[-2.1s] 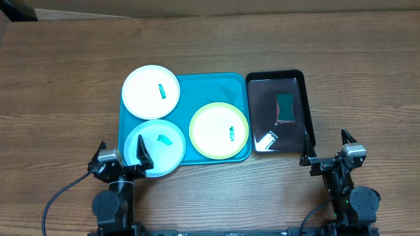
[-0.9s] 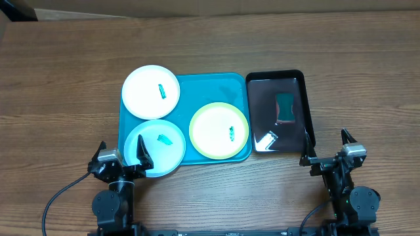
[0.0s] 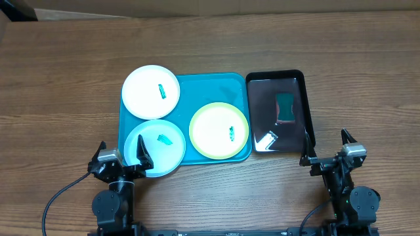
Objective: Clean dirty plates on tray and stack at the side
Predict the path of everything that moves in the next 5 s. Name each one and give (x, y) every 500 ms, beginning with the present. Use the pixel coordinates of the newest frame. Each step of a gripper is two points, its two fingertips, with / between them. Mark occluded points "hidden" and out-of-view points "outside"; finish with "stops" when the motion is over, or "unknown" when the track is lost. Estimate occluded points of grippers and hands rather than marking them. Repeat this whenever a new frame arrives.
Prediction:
robot's right gripper: (306, 134)/(342, 130) (306, 134)/(342, 130) (306, 134)/(342, 130) (306, 134)/(342, 130) (306, 134)/(342, 130) (306, 134)/(342, 130) (305, 134)/(342, 130) (306, 134)/(342, 130) (306, 134)/(342, 130) (306, 134)/(342, 130) (298, 137)/(332, 130)

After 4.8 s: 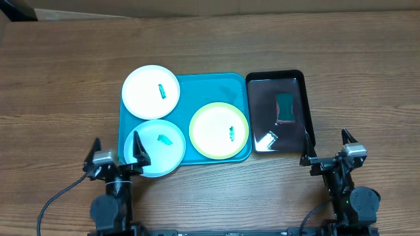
robot's left gripper: (98, 139)/(134, 132) (110, 132)/(145, 132) (119, 113)/(157, 116) (151, 113)/(153, 113) (163, 126)/(178, 124) (164, 125)/(177, 123) (165, 125)/(177, 123) (165, 125)/(177, 123) (163, 124)/(176, 122) (163, 122)/(174, 120) (177, 123)/(186, 122)
robot's right gripper: (305, 134)/(342, 129) (307, 131)/(345, 123) (311, 102)/(350, 98) (296, 94)/(318, 97) (277, 105)/(298, 106) (279, 106)/(297, 106) (281, 109)/(295, 109) (280, 110)/(294, 110) (288, 114)/(289, 114) (291, 102)/(292, 102) (292, 105)/(292, 105)

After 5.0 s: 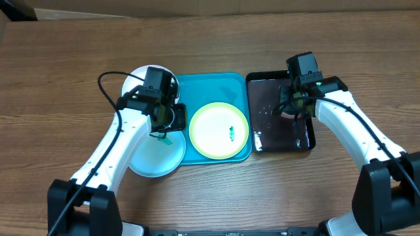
yellow plate: (219, 130) (219, 130) (215, 126) (213, 122) (213, 121) (213, 120) stops
green and pink sponge: (289, 106) (289, 107) (289, 108) (289, 111) (288, 115) (288, 121) (275, 103) (279, 110) (277, 110) (276, 98) (280, 111)
robot's left gripper: (177, 123)/(186, 122) (185, 131)/(191, 131) (185, 126)/(186, 126) (182, 124)/(182, 124) stops
robot's right gripper: (292, 105)/(292, 105) (292, 106)/(293, 106) (292, 107)/(293, 107) (291, 109)/(292, 109) (292, 105)/(293, 105) (290, 121)/(290, 121) (276, 100)/(276, 100) (280, 110)/(281, 110) (280, 110)/(280, 110) (273, 91)/(273, 91) (282, 115)/(282, 115)

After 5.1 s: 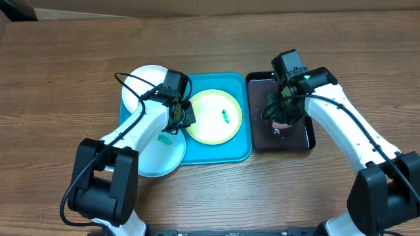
green and pink sponge: (282, 115) (279, 113) (255, 87) (226, 107) (223, 113) (225, 116) (227, 116) (228, 110) (228, 104) (279, 103) (278, 113)
robot's right gripper: (281, 114)/(282, 114) (281, 113)/(281, 113) (255, 87)/(255, 87) (231, 103)/(231, 103) (233, 110)/(233, 110) (232, 118)/(232, 118) (231, 119)/(232, 119) (217, 122)/(217, 122) (232, 105)/(232, 105) (278, 105)/(278, 105) (272, 111)/(291, 110)

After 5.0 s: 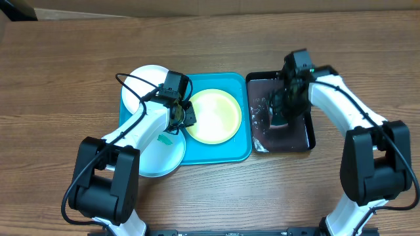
yellow plate: (213, 117) (213, 116) (213, 100) (226, 84) (252, 77) (267, 70) (269, 68) (270, 68) (266, 76) (242, 87) (127, 70)
robot's left gripper: (179, 123)/(188, 120) (185, 122)/(185, 122) (184, 107)/(184, 107) (194, 82)/(194, 82) (226, 82)/(226, 82) (249, 72)/(249, 72) (250, 68)/(251, 68) (252, 69)/(252, 69) (249, 76)/(249, 76) (207, 82)/(207, 82) (96, 88)/(96, 88)
robot's right gripper: (272, 111)/(291, 110) (295, 93)/(318, 97) (327, 92)/(356, 105) (331, 92)/(360, 105) stops

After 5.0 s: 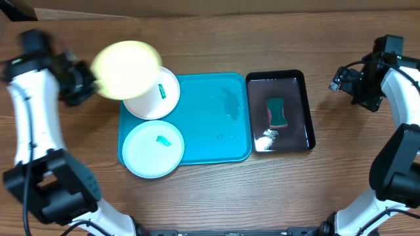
yellow plate: (127, 70) (68, 95) (78, 106) (87, 105) stops
white plate: (151, 92) (151, 92) (151, 92) (151, 92) (151, 92) (152, 92) (171, 93) (191, 98) (196, 102) (200, 102) (200, 104)
robot's left gripper: (96, 88)/(96, 88) (35, 123)/(35, 123) (60, 127)/(63, 122) (73, 101)/(85, 88) (110, 95)/(123, 88) (124, 99)/(126, 98) (136, 101)/(136, 101) (172, 103)/(172, 103) (167, 106)/(167, 106) (171, 104)/(171, 104) (171, 107)/(171, 107)
robot's right gripper: (331, 92)/(360, 105) (331, 92)/(360, 105) (331, 92)/(360, 105) (331, 92)/(360, 105) (331, 92)/(360, 105) (331, 92)/(360, 105) (331, 92)/(360, 105) (331, 92)/(360, 105) (327, 89)/(355, 103) (295, 102)/(313, 110) (276, 110)/(296, 109)

